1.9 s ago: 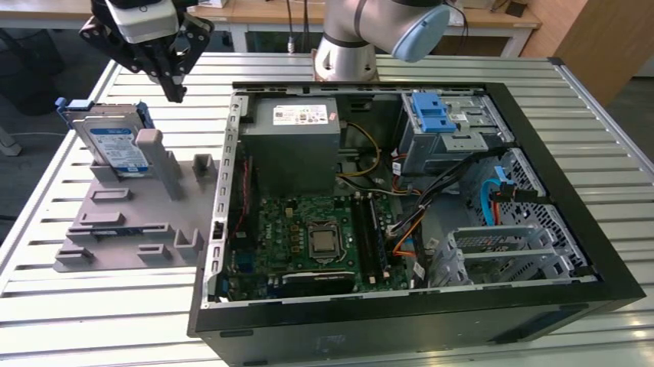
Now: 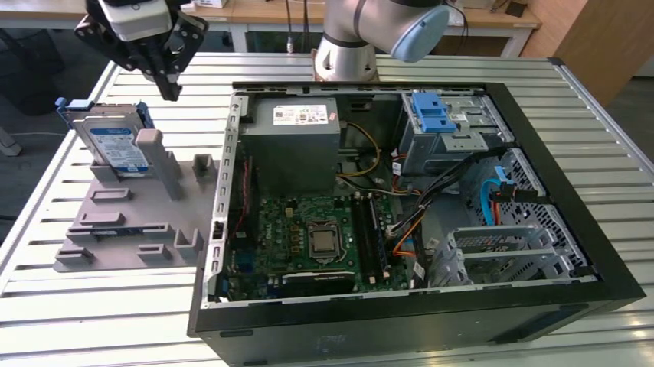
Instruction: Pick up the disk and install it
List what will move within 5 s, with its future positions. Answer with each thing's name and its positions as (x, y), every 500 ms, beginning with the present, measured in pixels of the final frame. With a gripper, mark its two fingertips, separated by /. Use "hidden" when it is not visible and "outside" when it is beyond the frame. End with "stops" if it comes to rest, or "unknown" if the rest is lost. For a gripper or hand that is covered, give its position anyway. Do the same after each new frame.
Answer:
gripper: (176, 98)/(176, 98) (169, 96)/(168, 96) (160, 94)/(159, 94) (155, 92)/(154, 92) (152, 92)/(151, 92) (151, 92)/(150, 92) stops

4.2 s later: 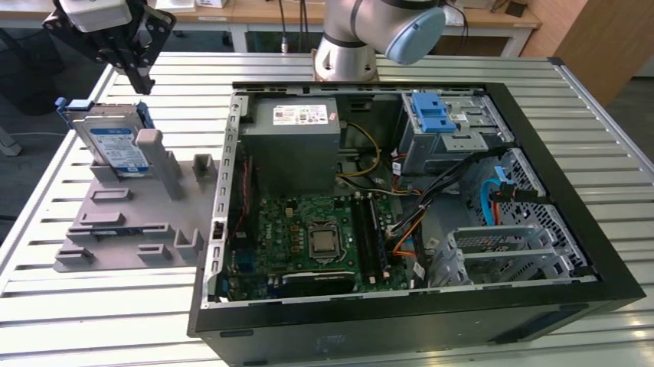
gripper: (149, 92)/(148, 92) (147, 92)/(147, 92) (145, 92)/(145, 92) (142, 92)/(142, 92) (137, 91)/(136, 91) (129, 90)/(128, 90) (120, 89)/(119, 89) (112, 86)/(111, 86) (101, 86)/(100, 86) (89, 87)/(88, 87) (81, 87)/(81, 87)

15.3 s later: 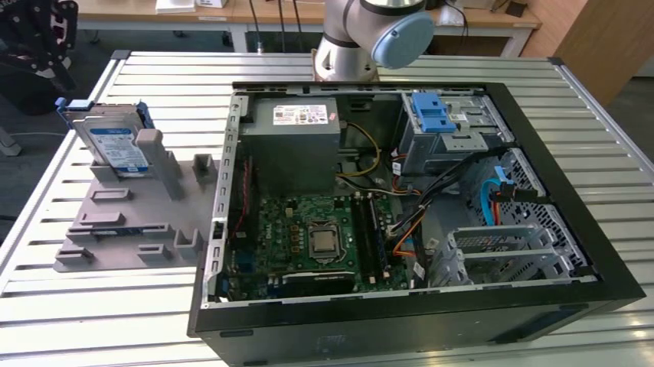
gripper: (70, 90)/(70, 90) (70, 90)/(70, 90) (70, 90)/(70, 91) (70, 91)/(70, 91) (70, 91)/(70, 91) (74, 87)/(66, 96) (77, 82)/(62, 99) (79, 81)/(62, 104) (81, 85)/(64, 108) stops

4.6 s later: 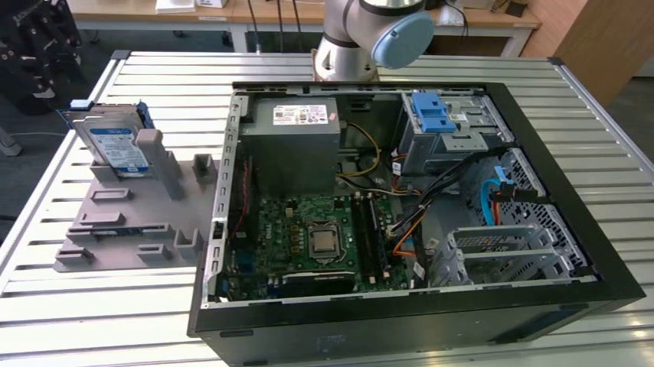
gripper: (82, 87)/(65, 109) (83, 87)/(66, 110) (84, 90)/(67, 112) (84, 91)/(68, 113) (85, 91)/(69, 114) (86, 93)/(71, 115) (88, 97)/(72, 119) (90, 101)/(75, 123) (91, 104)/(76, 125) (91, 107)/(79, 126) (94, 111)/(81, 130)

